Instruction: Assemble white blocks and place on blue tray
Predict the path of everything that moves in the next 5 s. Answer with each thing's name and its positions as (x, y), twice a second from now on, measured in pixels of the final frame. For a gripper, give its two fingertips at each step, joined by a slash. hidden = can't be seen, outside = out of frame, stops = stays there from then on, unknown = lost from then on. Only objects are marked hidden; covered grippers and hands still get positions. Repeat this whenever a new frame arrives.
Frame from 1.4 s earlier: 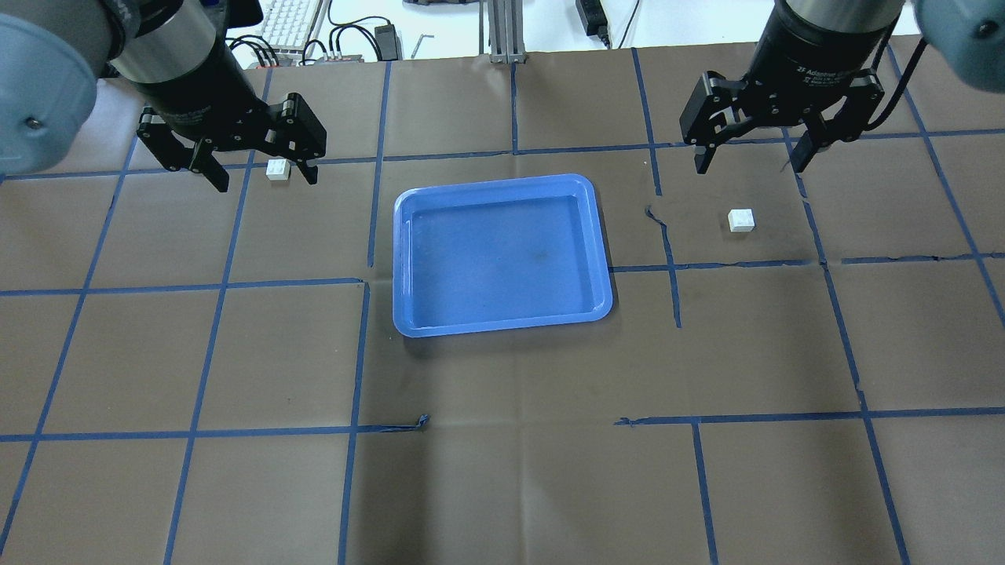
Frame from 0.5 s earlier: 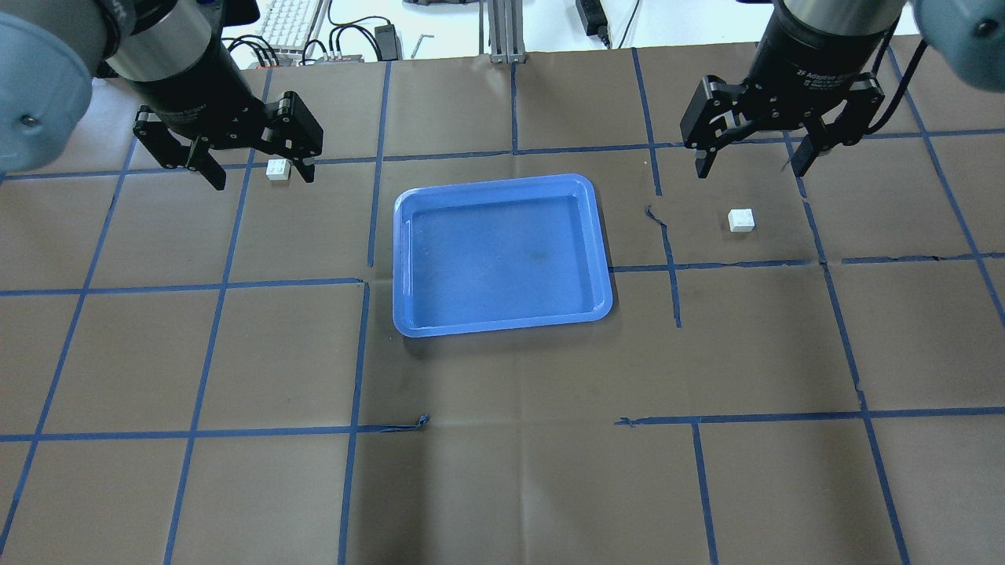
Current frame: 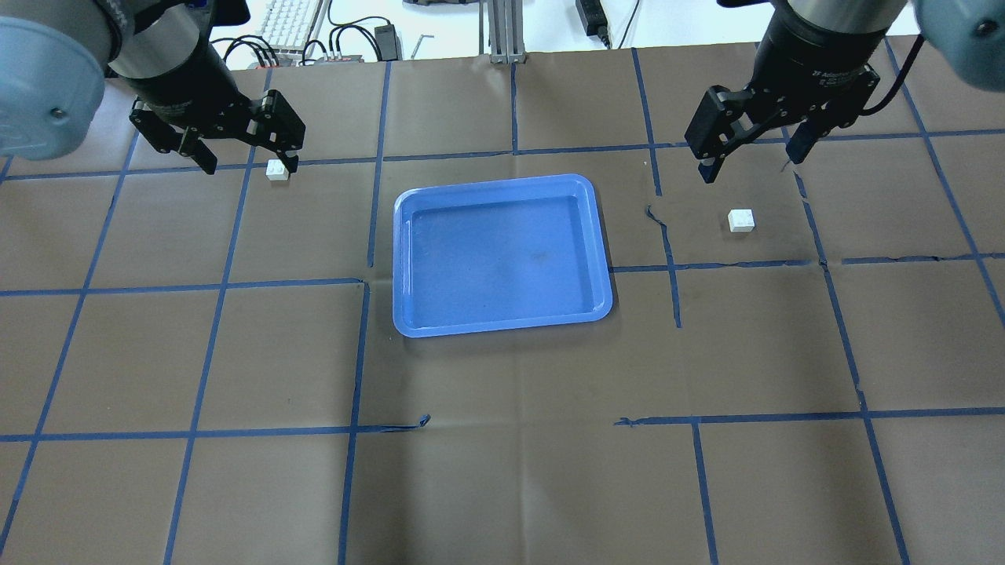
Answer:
white block: (278, 169) (278, 169) (278, 169) (278, 169) (278, 169) (278, 167) (279, 164) (337, 155) (435, 196) (487, 240) (493, 265)
robot's left gripper: (215, 169)/(289, 166) (204, 151)/(265, 152) (228, 151)/(280, 154) (239, 153)/(287, 156) (251, 162)/(296, 165) (264, 168)/(294, 170) (273, 165)/(290, 167) (331, 150)/(348, 156) (437, 189)/(450, 201) (491, 231)/(497, 249) (500, 256)/(503, 274)
robot's right gripper: (708, 176)/(789, 159) (758, 181)/(810, 139) (836, 170)/(837, 111) (847, 168)/(820, 112) (815, 191)/(794, 139) (788, 215)/(777, 166) (769, 246)/(756, 199) (761, 253)/(749, 206) (759, 249)/(748, 204) (753, 240)/(746, 204) (748, 228)/(744, 206)

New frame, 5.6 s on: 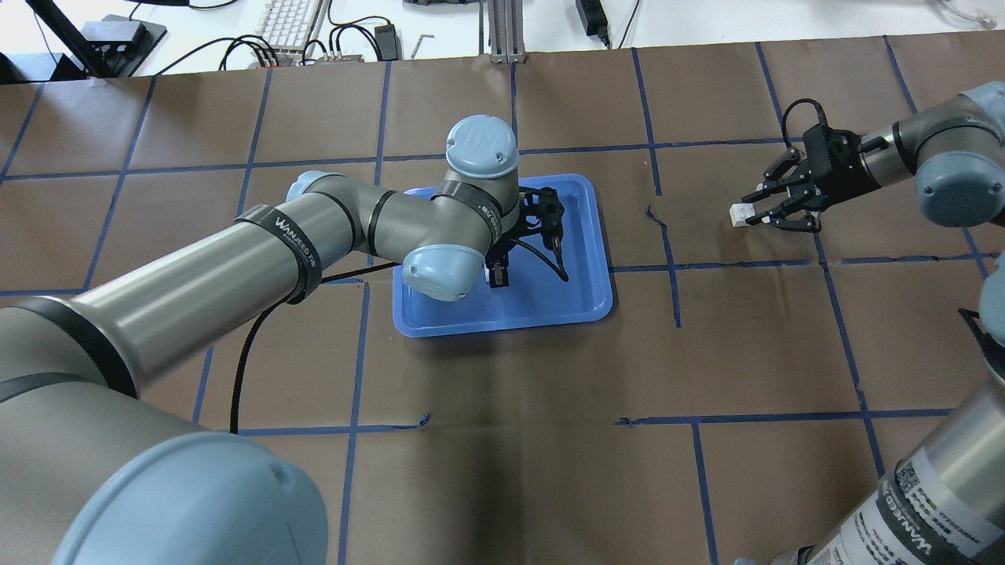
white block: (741, 213) (755, 184) (731, 193) (675, 207) (596, 217) (534, 236) (521, 250) (520, 258) (517, 264) stops
robot's left gripper: (497, 261)/(499, 280) (495, 260)/(497, 281) (471, 225)/(477, 267) (384, 202)/(401, 246) (301, 196)/(345, 234) (242, 175)/(312, 199) (229, 186)/(308, 192) stops
robot's right gripper: (750, 219)/(747, 202) (763, 191)/(760, 172) (748, 193)/(743, 173) (688, 215)/(683, 195) (597, 223)/(594, 204) (531, 245)/(531, 225) (525, 259)/(525, 241) (524, 268)/(525, 250) (521, 271)/(522, 253) stops

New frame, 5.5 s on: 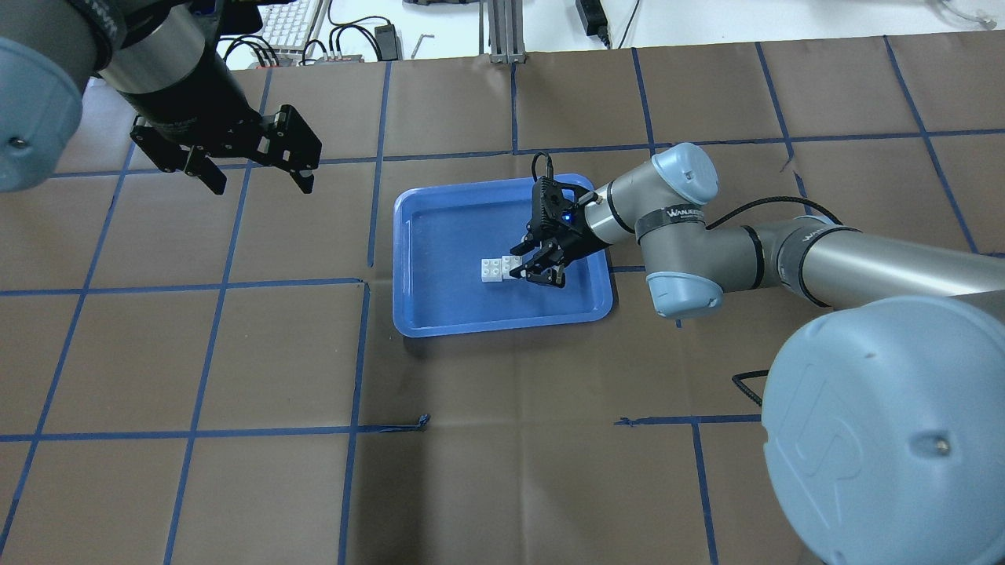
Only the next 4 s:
robot's right gripper: (515, 274)/(515, 255) (514, 276)/(515, 252) (515, 261)/(519, 227) (541, 233)/(558, 188) (593, 218)/(625, 178) (658, 200)/(718, 177) (684, 172)/(764, 166) (696, 166)/(782, 162) (696, 167)/(782, 163)

